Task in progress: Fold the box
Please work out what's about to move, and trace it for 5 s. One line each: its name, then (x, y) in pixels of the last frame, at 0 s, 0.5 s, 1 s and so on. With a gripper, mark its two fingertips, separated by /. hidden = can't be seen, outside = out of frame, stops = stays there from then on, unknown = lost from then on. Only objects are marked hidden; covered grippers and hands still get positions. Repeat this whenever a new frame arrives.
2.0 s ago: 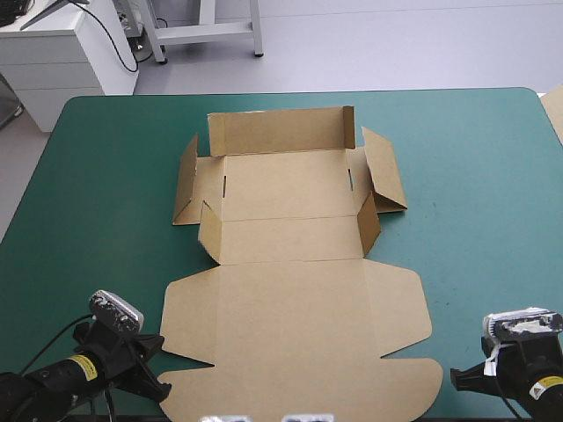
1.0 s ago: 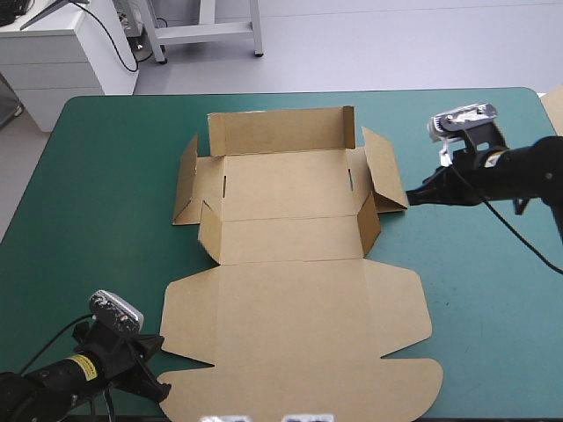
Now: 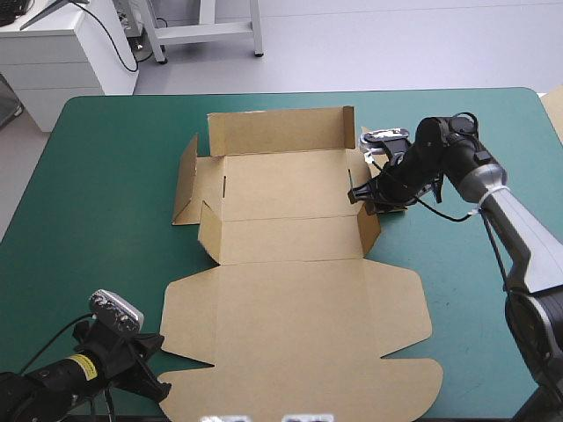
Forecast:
brown cardboard box: (296, 277) (296, 277) (296, 277) (301, 278) (308, 272) (300, 273) (278, 289) stops
right gripper: (387, 206)/(369, 212) (382, 222)/(364, 226) (378, 223)/(366, 227) (372, 220)/(367, 224) (363, 201)/(358, 205) (329, 183)/(326, 188) (291, 193)/(289, 199) (284, 191)/(282, 202) (322, 174)/(314, 193) (392, 148)/(376, 172) (463, 122)/(438, 151)

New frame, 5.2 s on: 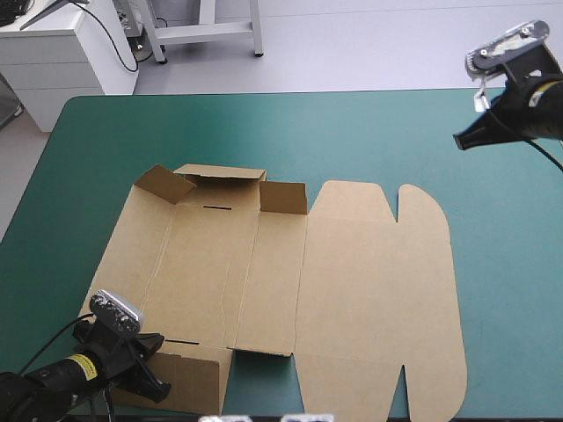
left gripper: (163, 338)/(170, 386) (159, 331)/(167, 379) (147, 294)/(160, 335) (142, 245)/(165, 269) (115, 217)/(146, 230) (101, 227)/(127, 234) (87, 237)/(109, 238) (92, 253)/(106, 260) (106, 271)/(116, 279) (126, 284)/(141, 285) (128, 286)/(133, 288)
right gripper: (497, 110)/(467, 141) (511, 240)/(478, 265) (492, 284)/(462, 302) (479, 290)/(449, 308) (478, 289)/(448, 307) (477, 290)/(448, 308) stops

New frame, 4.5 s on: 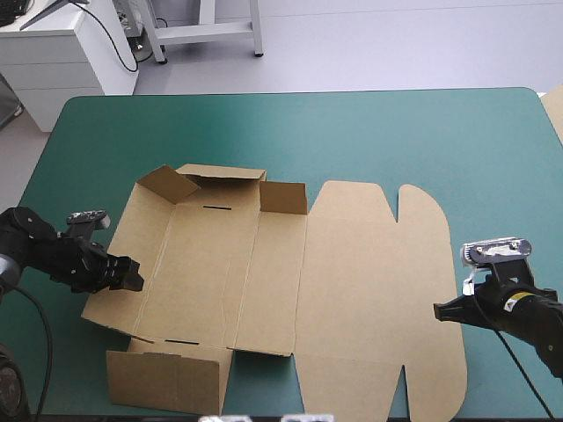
brown cardboard box: (277, 292) (279, 292) (277, 290) (311, 282) (328, 283) (325, 288) (339, 291) (343, 292) stops
left gripper: (126, 284)/(142, 285) (128, 287)/(133, 288) (130, 283)/(135, 285) (181, 222)/(186, 226) (235, 167)/(237, 173) (270, 157)/(271, 163) (292, 162)/(292, 169) (300, 170)/(300, 177) (304, 175)/(304, 182) stops
right gripper: (476, 292)/(447, 310) (475, 293)/(446, 311) (475, 293)/(445, 312) (475, 293)/(445, 312) (475, 293)/(445, 312) (475, 293)/(445, 312) (474, 282)/(445, 301) (472, 238)/(446, 258) (473, 173)/(449, 188) (452, 145)/(432, 152) (475, 172)/(455, 168)

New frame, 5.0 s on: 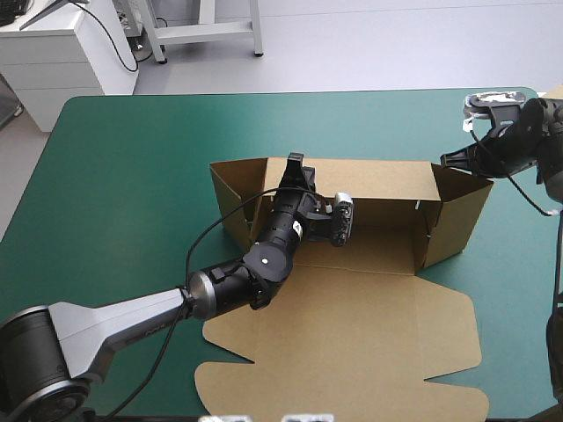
left gripper: (304, 175)/(304, 182) (304, 175)/(304, 182) (304, 175)/(304, 182) (303, 175)/(303, 182) (303, 175)/(303, 182) (303, 175)/(303, 182) (303, 175)/(303, 182) (301, 173)/(301, 181) (300, 173)/(300, 180) (300, 171)/(300, 180) (310, 168)/(308, 195)
right gripper: (475, 171)/(456, 167) (466, 196)/(444, 197) (442, 220)/(426, 236) (432, 240)/(421, 268) (431, 241)/(426, 271) (426, 249)/(423, 278) (422, 247)/(420, 277) (415, 233)/(415, 259) (417, 219)/(412, 244) (417, 216)/(412, 241) (419, 215)/(413, 238)

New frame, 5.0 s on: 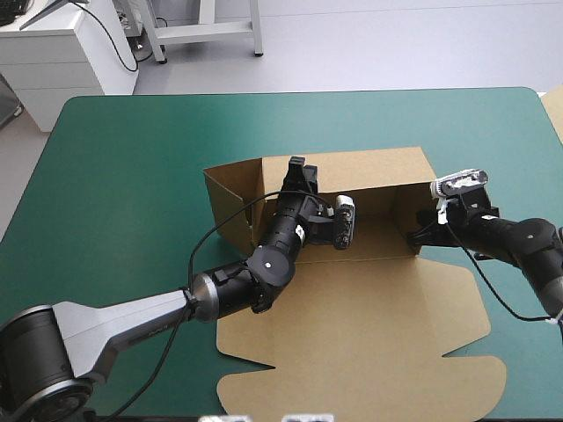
brown cardboard box: (348, 288) (361, 288) (361, 287) (358, 288) (337, 290) (319, 290) (316, 284) stops
left gripper: (310, 168)/(308, 194) (336, 185)/(326, 216) (304, 163)/(300, 200) (191, 115)/(217, 164) (100, 139)/(151, 173) (27, 161)/(99, 182) (28, 168)/(101, 193) (28, 173)/(102, 198) (29, 174)/(104, 200) (31, 176)/(106, 201) (35, 177)/(109, 202)
right gripper: (419, 215)/(413, 238) (421, 212)/(413, 231) (422, 209)/(414, 228) (420, 207)/(413, 219) (407, 209)/(399, 216) (395, 208)/(386, 211) (393, 194)/(377, 195) (400, 164)/(382, 165) (401, 171)/(381, 173) (396, 191)/(374, 194) (391, 201)/(372, 205)

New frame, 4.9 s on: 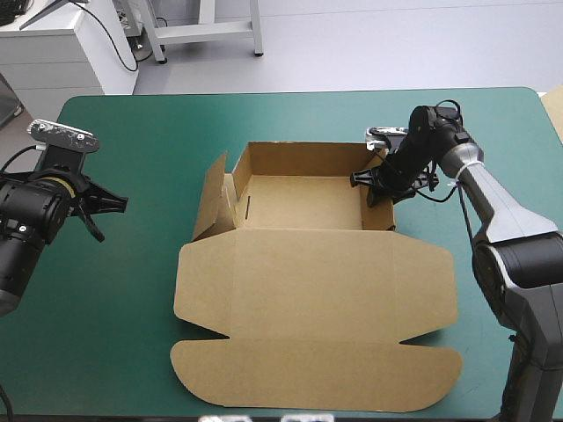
brown cardboard box: (315, 280) (325, 281) (340, 255) (343, 248) (346, 242) (349, 236) (341, 237) (333, 238) (323, 244) (316, 252) (311, 259)
left gripper: (33, 177)/(108, 202) (45, 179)/(115, 201) (111, 185)/(151, 192) (152, 178)/(181, 185) (193, 171)/(211, 178) (233, 164)/(240, 171) (241, 172)/(246, 178) (249, 180)/(253, 186) (248, 184)/(251, 188) (237, 186)/(241, 191) (225, 193)/(233, 197)
right gripper: (392, 201)/(370, 205) (387, 200)/(379, 203) (407, 173)/(400, 176) (412, 163)/(404, 166) (417, 153)/(409, 156) (421, 144)/(413, 146) (413, 144)/(405, 146) (404, 144)/(396, 146) (390, 147)/(382, 149) (374, 151)/(366, 154) (364, 157)/(356, 159)

